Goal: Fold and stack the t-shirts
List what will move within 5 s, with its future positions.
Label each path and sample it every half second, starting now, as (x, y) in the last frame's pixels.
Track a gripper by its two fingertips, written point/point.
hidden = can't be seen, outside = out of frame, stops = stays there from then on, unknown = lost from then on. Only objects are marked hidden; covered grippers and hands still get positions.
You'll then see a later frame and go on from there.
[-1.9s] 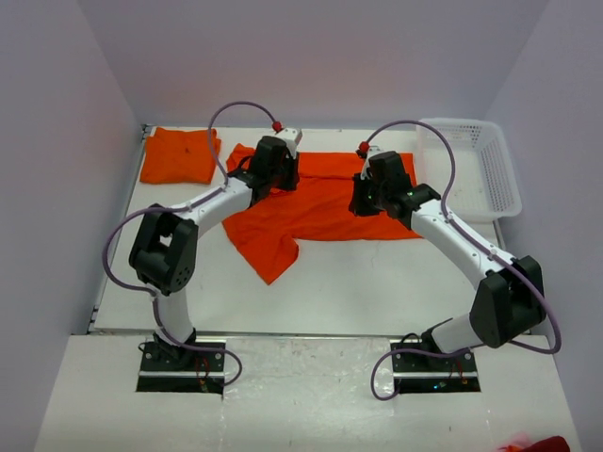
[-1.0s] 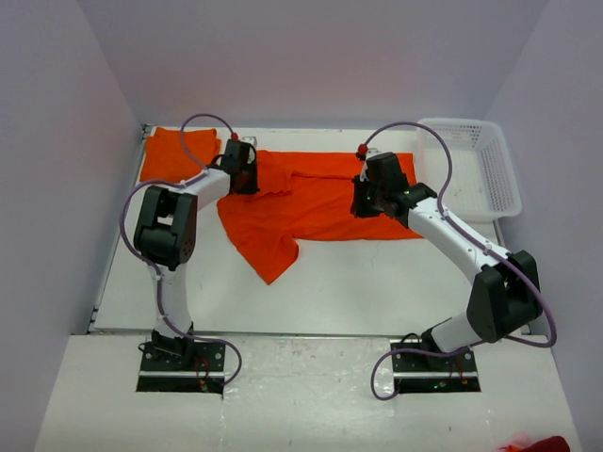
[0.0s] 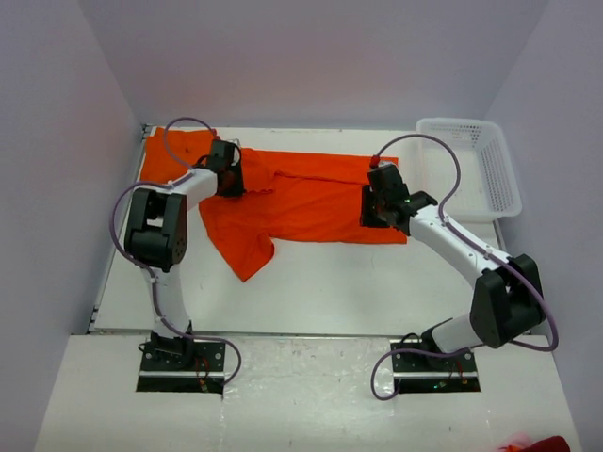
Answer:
orange t-shirt: (294, 202) (294, 202) (294, 202) (294, 202) (294, 202) (294, 202) (294, 202) (294, 202) (294, 204) (290, 220) (289, 221)
robot's left gripper: (241, 194)/(242, 194) (257, 196)/(258, 196) (241, 226)/(244, 225) (240, 228)/(243, 228) (240, 227)/(244, 226) (242, 227)/(245, 227) (265, 218)/(265, 218) (288, 224)/(288, 224) (290, 231)/(290, 231) (274, 252)/(274, 252) (278, 250)/(278, 250)
robot's right gripper: (361, 220)/(368, 220) (386, 239)/(396, 242) (392, 243)/(409, 248) (394, 234)/(409, 239) (394, 236)/(408, 241) (393, 233)/(408, 239) (374, 216)/(383, 218) (374, 227)/(374, 227) (375, 231)/(375, 231) (372, 246)/(380, 248) (383, 272)/(391, 275)

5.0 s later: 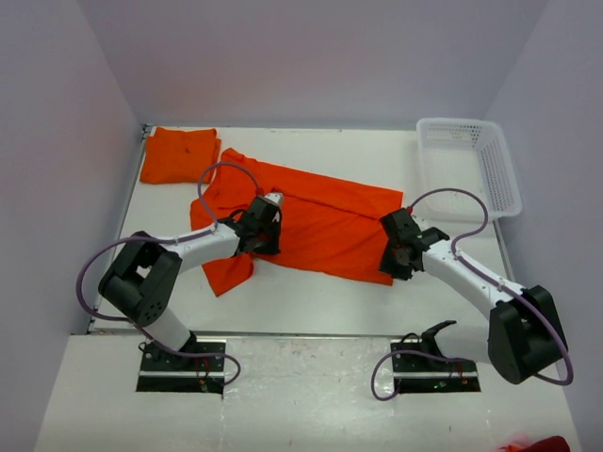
robot's left gripper: (278, 250)/(278, 250) (289, 243)/(289, 243) (292, 237)/(292, 237) (293, 237)/(293, 237) (295, 240)/(295, 240) (293, 241)/(293, 241) (291, 243)/(291, 243) (265, 256)/(267, 256) (222, 279)/(237, 272) (213, 284)/(226, 276) (214, 293)/(227, 286)
robot's right gripper: (383, 272)/(391, 275) (380, 276)/(394, 282) (382, 284)/(393, 290) (381, 279)/(392, 286) (383, 280)/(392, 287) (386, 280)/(388, 282) (388, 280)/(388, 280) (385, 268)/(385, 268) (373, 260)/(373, 260) stops

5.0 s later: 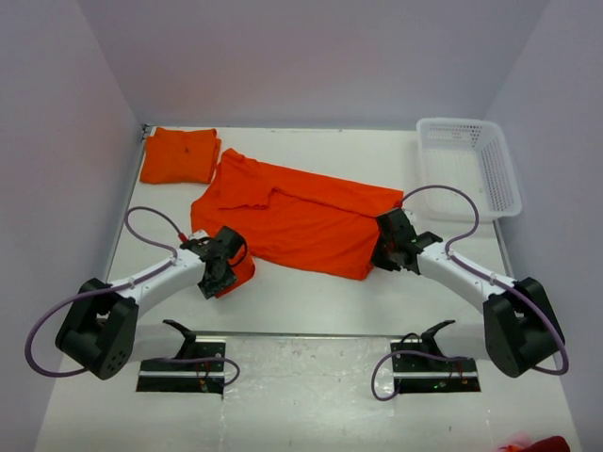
orange t-shirt: (288, 220) (288, 220) (290, 221) (292, 225) (294, 227) (297, 224) (297, 217) (297, 212) stops
robot's left gripper: (214, 293)/(227, 285) (226, 287)/(226, 287) (226, 278)/(226, 278) (214, 277)/(214, 277) (206, 270)/(206, 270) (222, 234)/(222, 234) (222, 200)/(222, 200) (227, 184)/(227, 184) (229, 169)/(229, 169) (231, 168)/(244, 167) (215, 157)/(238, 150)
robot's right gripper: (373, 262)/(373, 262) (373, 262)/(373, 262) (379, 265)/(379, 265) (393, 270)/(393, 270) (398, 277)/(398, 277) (394, 253)/(394, 253) (405, 244)/(405, 244) (401, 242)/(401, 242) (401, 229)/(401, 229) (389, 205)/(409, 213) (366, 191)/(395, 197)

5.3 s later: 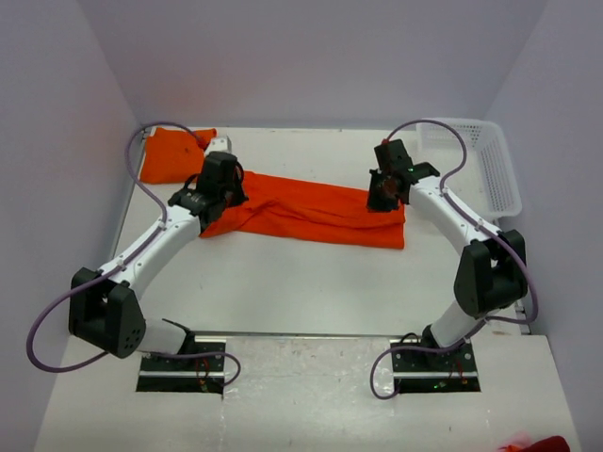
robot's left gripper: (240, 192)/(240, 192) (206, 229)/(218, 226) (209, 237)/(220, 235) (213, 222)/(222, 220) (210, 221)/(217, 219) (215, 215)/(215, 215) (210, 212)/(222, 208) (214, 213)/(224, 210) (220, 219)/(224, 218) (223, 216)/(223, 216) (222, 194)/(222, 194)
robot's right gripper: (369, 210)/(370, 210) (348, 217)/(366, 218) (349, 212)/(367, 213) (348, 215)/(366, 216) (348, 216)/(366, 218) (346, 217)/(363, 219) (345, 217)/(362, 218) (344, 218)/(361, 220) stops

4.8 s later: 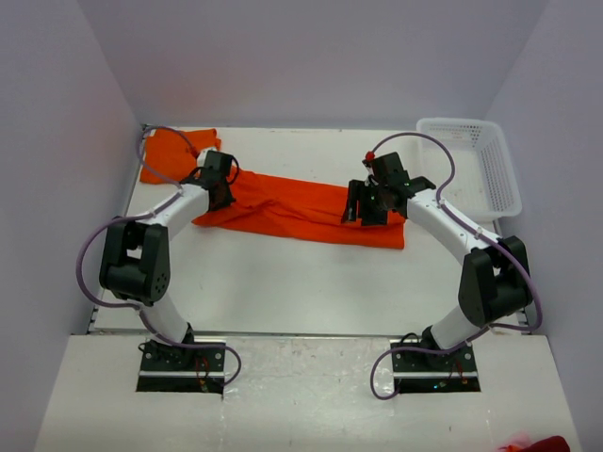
robot's left gripper: (221, 204)/(221, 204) (219, 202)/(223, 201) (205, 213)/(211, 211) (197, 207)/(211, 200) (195, 201)/(210, 193) (200, 200)/(215, 191) (205, 199)/(221, 192) (216, 203)/(232, 196) (223, 203)/(241, 198) (252, 199)/(264, 197) (253, 194)/(265, 191)
robot's right gripper: (343, 221)/(360, 223) (344, 222)/(361, 224) (368, 215)/(387, 219) (387, 218)/(405, 223) (387, 223)/(403, 227) (386, 216)/(399, 219) (391, 212)/(391, 212) (393, 206)/(395, 207) (389, 195)/(401, 198) (377, 169)/(391, 172) (377, 175)/(391, 178)

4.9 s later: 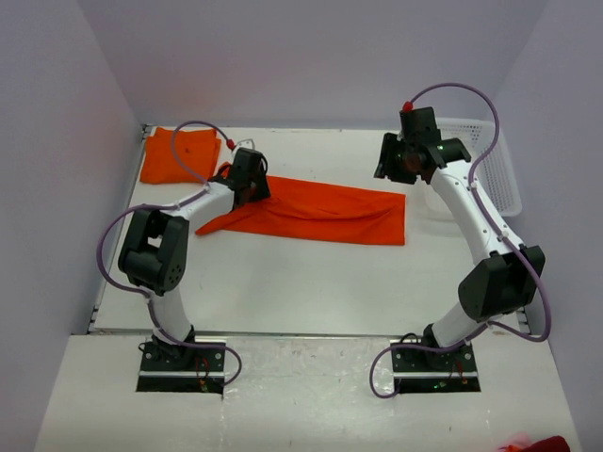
robot's left gripper: (254, 195)/(266, 192) (251, 200)/(260, 198) (254, 197)/(254, 197) (259, 184)/(259, 184) (261, 185)/(261, 185) (263, 179)/(263, 179) (263, 174)/(263, 174) (263, 167)/(263, 167) (256, 166)/(274, 167) (239, 160)/(259, 160) (222, 163)/(237, 162)
robot's right gripper: (377, 175)/(391, 177) (376, 177)/(390, 180) (374, 181)/(388, 184) (373, 182)/(386, 185) (371, 184)/(385, 187) (371, 185)/(385, 188) (370, 186)/(384, 189) (370, 187)/(384, 190) (369, 188)/(383, 191) (362, 191)/(376, 193) (363, 194)/(376, 197)

